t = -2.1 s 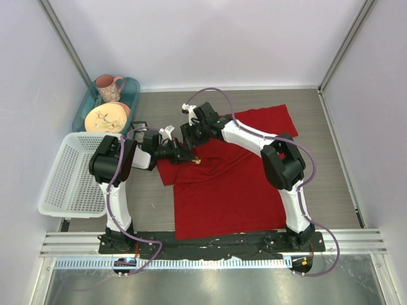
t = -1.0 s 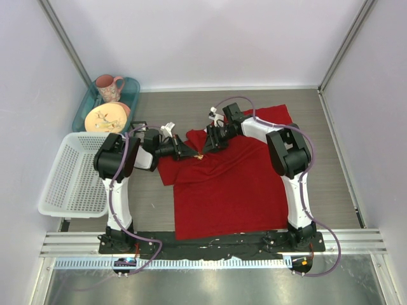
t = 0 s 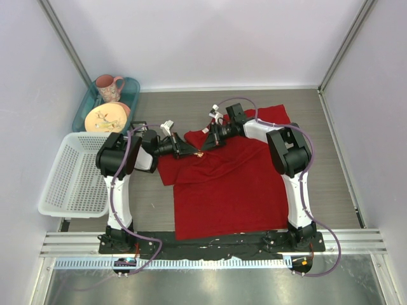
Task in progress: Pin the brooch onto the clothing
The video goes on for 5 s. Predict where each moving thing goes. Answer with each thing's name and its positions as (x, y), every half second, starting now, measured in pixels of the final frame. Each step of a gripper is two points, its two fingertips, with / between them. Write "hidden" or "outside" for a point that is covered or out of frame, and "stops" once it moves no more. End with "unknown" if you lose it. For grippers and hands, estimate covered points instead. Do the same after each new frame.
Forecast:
robot's left gripper: (198, 150)/(198, 150) (196, 150)/(197, 148) (192, 153)/(194, 150) (193, 158)/(195, 154) (194, 159)/(196, 155) (196, 156)/(197, 153) (197, 154)/(197, 154) stops

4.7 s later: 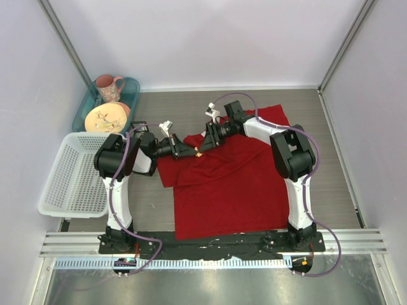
robot's right gripper: (200, 151)/(202, 151) (200, 151)/(201, 151) (198, 150)/(200, 149) (197, 149)/(200, 148) (198, 148)/(199, 148) (197, 149)/(200, 148) (198, 148)/(200, 147) (199, 148)/(201, 147) (199, 147)/(201, 146) (198, 146)/(203, 144) (210, 134)/(218, 133)

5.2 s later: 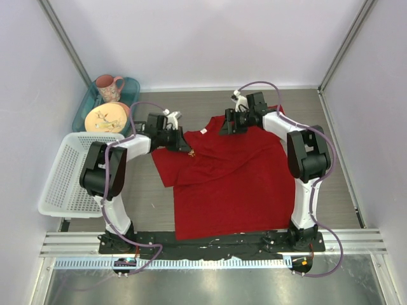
maple leaf brooch: (191, 152) hidden (200, 155) (199, 152) (205, 144) (204, 144) (201, 140) (195, 130) (195, 127) (200, 124) (204, 120)
red T-shirt: (230, 174) (230, 173) (229, 173) (229, 173) (229, 172) (229, 171) (229, 169) (228, 164) (228, 162) (231, 159) (234, 155)
robot's left gripper: (190, 150)/(191, 150) (200, 157)/(205, 161) (179, 146)/(185, 146) (170, 147)/(174, 147) (169, 144)/(174, 144) (193, 130)/(199, 129) (186, 122)/(190, 121) (181, 112)/(187, 111) (175, 129)/(182, 128) (175, 123)/(181, 122) (180, 118)/(187, 118)
robot's right gripper: (220, 134)/(229, 133) (233, 128)/(242, 127) (230, 127)/(237, 125) (242, 127)/(246, 126) (245, 128)/(253, 127) (248, 134)/(256, 132) (256, 129)/(263, 127) (261, 118)/(268, 117) (267, 115)/(273, 114) (275, 114)/(281, 113) (279, 114)/(286, 112)

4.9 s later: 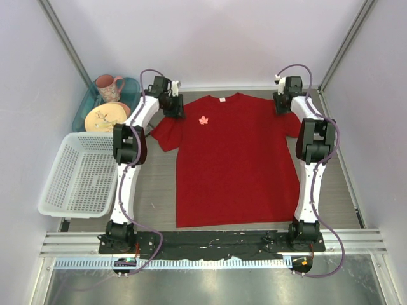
robot's left gripper: (179, 118)/(186, 118) (183, 114)/(192, 114) (179, 110)/(189, 110) (167, 114)/(173, 113) (163, 120)/(168, 119) (159, 115)/(166, 115) (152, 98)/(166, 98) (156, 99)/(169, 100) (155, 115)/(169, 115) (147, 109)/(164, 107) (140, 139)/(161, 140)
robot's right gripper: (279, 114)/(285, 112) (283, 113)/(290, 112) (273, 114)/(287, 111) (269, 112)/(282, 109) (266, 132)/(278, 129) (265, 132)/(277, 129) (276, 117)/(290, 114) (297, 120)/(303, 120) (307, 127)/(311, 127) (306, 106)/(327, 106) (264, 148)/(283, 140)

